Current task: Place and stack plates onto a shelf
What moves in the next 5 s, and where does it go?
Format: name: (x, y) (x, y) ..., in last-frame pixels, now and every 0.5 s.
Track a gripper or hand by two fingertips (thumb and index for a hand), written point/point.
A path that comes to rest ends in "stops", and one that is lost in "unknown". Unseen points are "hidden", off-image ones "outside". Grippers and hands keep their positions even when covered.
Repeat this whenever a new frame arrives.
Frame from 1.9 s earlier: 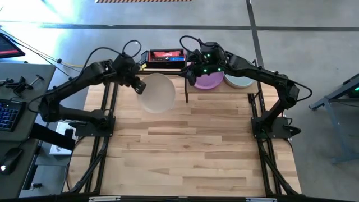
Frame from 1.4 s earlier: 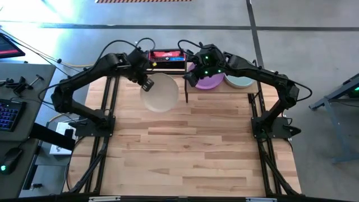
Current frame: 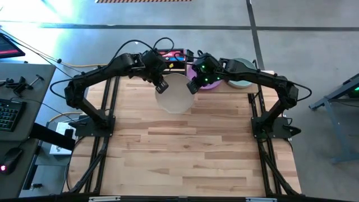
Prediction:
white plate: (175, 93) (176, 95) (181, 94) (195, 78) (206, 67) (204, 74) (204, 74) (205, 72) stops
robot's left gripper: (162, 79)/(162, 79) (162, 79)/(164, 82) (162, 75)/(164, 78) (162, 70)/(164, 73) (161, 69)/(164, 73) (161, 69)/(164, 72) (161, 71)/(163, 74) (161, 71)/(163, 75) (161, 71)/(163, 75) (154, 73)/(156, 76) (144, 71)/(147, 74)
robot's right gripper: (189, 84)/(190, 84) (190, 84)/(190, 84) (194, 83)/(194, 83) (206, 64)/(206, 64) (220, 61)/(220, 61) (218, 68)/(218, 68) (218, 66)/(218, 66) (218, 66)/(219, 65) (219, 60)/(221, 60) (213, 67)/(215, 65) (216, 80)/(217, 78)

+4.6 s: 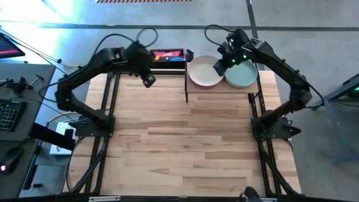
robot's left gripper: (150, 71)/(153, 74) (144, 73)/(146, 76) (141, 84)/(143, 87) (143, 97)/(145, 100) (144, 103)/(146, 106) (143, 104)/(145, 107) (143, 102)/(144, 105) (143, 102)/(144, 106) (142, 103)/(142, 107) stops
robot's right gripper: (213, 67)/(215, 65) (217, 83)/(218, 81) (218, 101)/(219, 99) (218, 108)/(218, 106) (218, 115)/(218, 113) (218, 118)/(218, 116) (220, 120)/(220, 119) (220, 119)/(220, 118) (223, 114)/(222, 112) stops

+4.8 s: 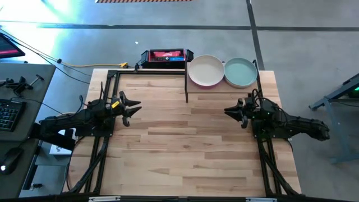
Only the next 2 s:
human hand: outside (1, 172)/(15, 162) (0, 169)/(10, 159) stops

